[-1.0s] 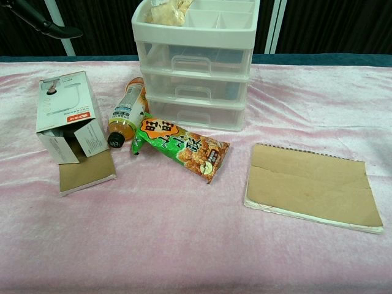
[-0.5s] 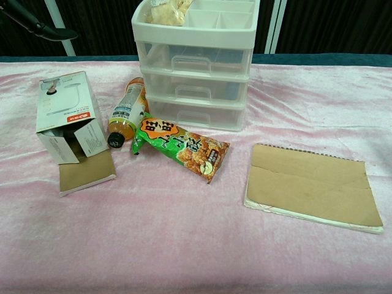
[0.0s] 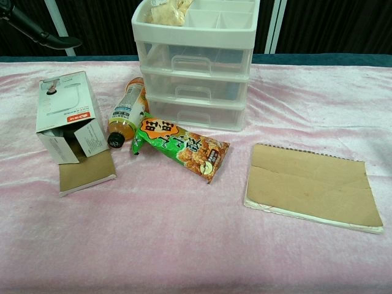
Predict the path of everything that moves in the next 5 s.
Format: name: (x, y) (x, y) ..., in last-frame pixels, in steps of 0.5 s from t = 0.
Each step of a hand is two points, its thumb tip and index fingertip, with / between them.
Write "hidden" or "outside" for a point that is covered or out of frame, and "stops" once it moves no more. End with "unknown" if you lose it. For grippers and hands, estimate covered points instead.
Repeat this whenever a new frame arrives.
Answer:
clear plastic drawer: (195, 52) (195, 52) (195, 52) (195, 52) (195, 52) (196, 52) (199, 53) (201, 54) (200, 55) (198, 59) (197, 67)
black five-fingered robot hand: (58, 44)/(82, 43) (107, 91)/(132, 49) (149, 101)/(167, 69) (180, 95)/(192, 72) (195, 94)/(205, 74) (201, 88)/(208, 70) (208, 89)/(214, 71) (212, 92)/(217, 74) (209, 95)/(217, 75) (202, 102)/(215, 79) (194, 114)/(215, 89)

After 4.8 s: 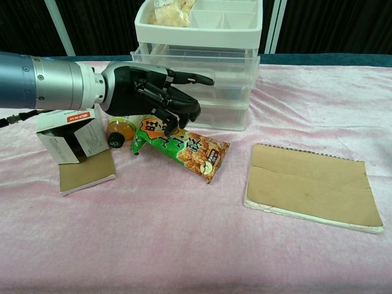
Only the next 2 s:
clear plastic drawer: (197, 63) (197, 72) (197, 80) stops
black five-fingered robot hand: (197, 108)/(214, 83) (190, 123)/(216, 97) (183, 141)/(218, 113) (156, 164)/(205, 123) (39, 149)/(98, 80)

